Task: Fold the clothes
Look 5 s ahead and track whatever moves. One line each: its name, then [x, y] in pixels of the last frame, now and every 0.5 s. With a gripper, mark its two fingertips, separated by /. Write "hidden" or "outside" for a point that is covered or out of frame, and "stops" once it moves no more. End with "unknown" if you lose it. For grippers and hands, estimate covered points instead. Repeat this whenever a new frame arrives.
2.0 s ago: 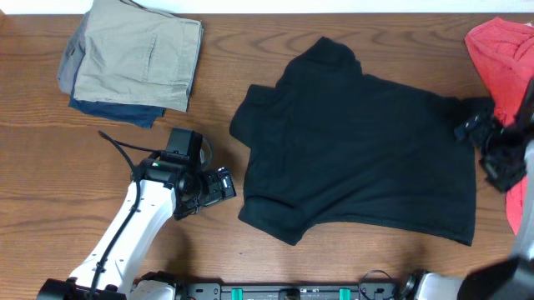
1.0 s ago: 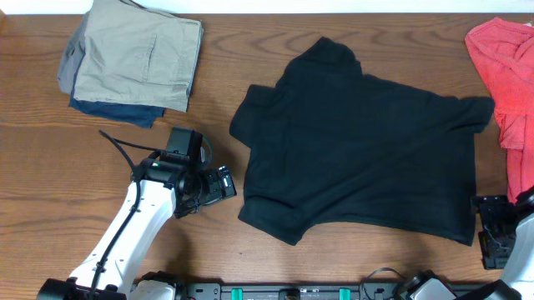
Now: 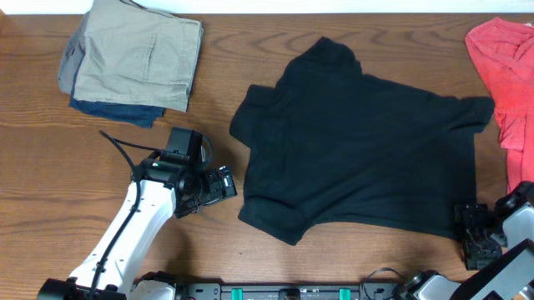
black t-shirt: [354, 150] [354, 150] [354, 150] [354, 150] [355, 152] [356, 154] [359, 152] [362, 144] [366, 137] [369, 131] [369, 130]
robot's left gripper: [198, 203]/[234, 189] [211, 198]/[221, 194] [225, 206]/[243, 201] [243, 217]/[270, 214] [250, 221]/[251, 221] [246, 218]/[247, 218] [243, 219]/[244, 219] [247, 197]/[248, 197] [257, 155]/[258, 155] [274, 125]/[275, 125] [274, 124]/[275, 124]
robot's right gripper: [460, 223]/[467, 263] [463, 228]/[466, 246] [463, 227]/[466, 246] [463, 227]/[466, 246] [461, 232]/[462, 240] [458, 250]/[458, 250] [472, 250]/[472, 250] [479, 246]/[479, 246] [489, 235]/[489, 235] [494, 225]/[494, 225] [494, 218]/[494, 218]

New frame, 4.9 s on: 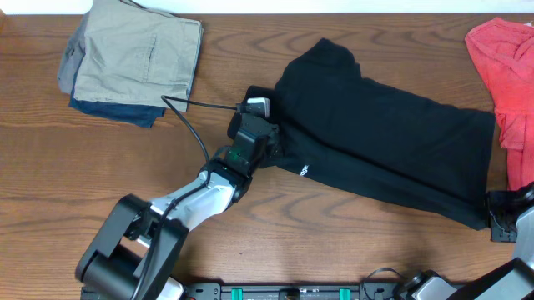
robot's left gripper: [274, 124]/[275, 124] [276, 121]/[277, 121] [272, 118]/[273, 118] [259, 116]/[278, 114] [245, 105]/[283, 103] [261, 132]/[296, 137] [273, 147]/[305, 154] [270, 147]/[303, 154] [262, 152]/[296, 157] stops
robot's right gripper: [494, 220]/[494, 220] [497, 210]/[497, 210] [490, 186]/[490, 188] [485, 169]/[490, 208] [488, 155]/[499, 196] [461, 155]/[470, 170] [447, 186]/[448, 187] [457, 195]/[460, 201] [459, 191]/[463, 198] [466, 174]/[473, 187] [467, 142]/[487, 176]

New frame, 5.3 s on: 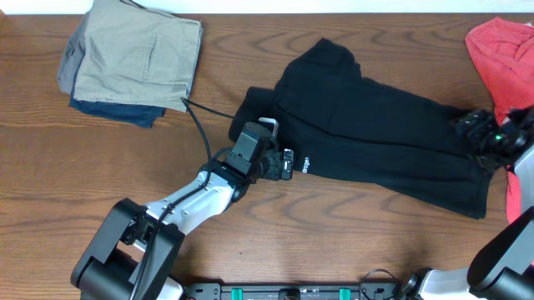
robot's left gripper: [259, 152]/[293, 157] [260, 151]/[294, 156] [260, 151]/[294, 156] [260, 151]/[294, 156] [260, 151]/[294, 156] [260, 151]/[294, 156] [257, 150]/[292, 154] [244, 152]/[280, 153] [236, 151]/[272, 149] [231, 151]/[267, 148] [231, 151]/[267, 147]
robot's right gripper: [447, 122]/[465, 152] [380, 131]/[388, 135] [356, 146]/[356, 147] [353, 149]/[355, 150] [353, 138]/[354, 139] [355, 127]/[359, 128] [328, 125]/[335, 127] [303, 149]/[323, 152] [302, 147]/[324, 151] [302, 144]/[323, 149] [305, 146]/[315, 149]

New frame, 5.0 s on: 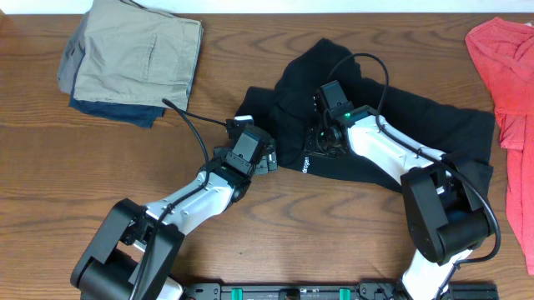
robot's right gripper: [305, 146]/[314, 148] [314, 140]/[314, 140] [319, 118]/[321, 119] [316, 110]/[344, 118] [309, 107]/[335, 114] [308, 133]/[318, 137] [307, 121]/[319, 125] [308, 106]/[321, 110] [305, 93]/[320, 97] [291, 117]/[293, 117] [289, 126]/[289, 126]

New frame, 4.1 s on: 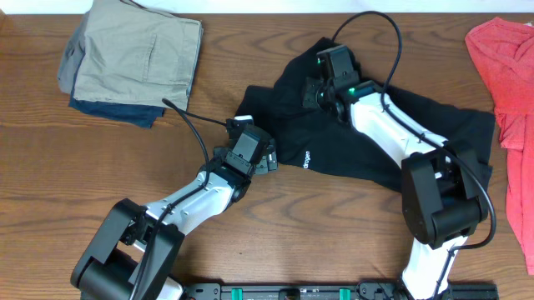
robot's left gripper: [231, 151]/[267, 147] [231, 151]/[267, 147] [231, 151]/[267, 147] [231, 151]/[267, 147] [231, 151]/[267, 147] [231, 152]/[267, 148] [240, 156]/[276, 153] [239, 154]/[275, 152] [228, 140]/[262, 133] [232, 141]/[265, 134] [244, 137]/[255, 135]
robot's right gripper: [301, 92]/[315, 96] [290, 119]/[290, 119] [290, 123]/[290, 123] [294, 113]/[295, 114] [292, 103]/[294, 103] [294, 103]/[306, 105] [319, 89]/[360, 96] [346, 120]/[388, 129] [344, 127]/[386, 136] stops

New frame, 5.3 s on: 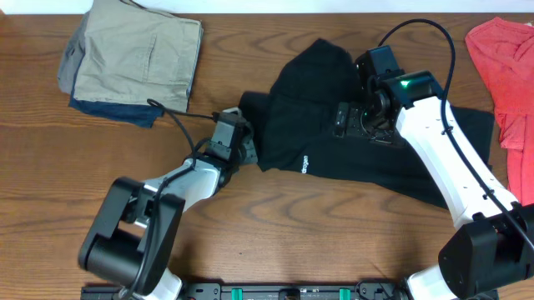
black t-shirt: [363, 128] [344, 144] [325, 160] [312, 168] [304, 171] [298, 173] stops
robot's left gripper: [245, 145]/[246, 145] [223, 178]/[224, 178] [210, 201]/[211, 201] [188, 211]/[196, 206] [174, 213]/[208, 194] [200, 127]/[235, 121] [218, 120]/[250, 120] [210, 106]/[242, 106] [215, 106]/[244, 107] [228, 113]/[229, 113] [228, 116]/[229, 116]
robot's right gripper: [341, 130]/[383, 139] [340, 128]/[382, 137] [340, 131]/[381, 141] [340, 132]/[381, 141] [340, 124]/[381, 133] [341, 123]/[382, 132] [340, 133]/[380, 142] [336, 132]/[376, 141] [335, 133]/[374, 142] [335, 133]/[374, 142] [388, 100]/[422, 115]

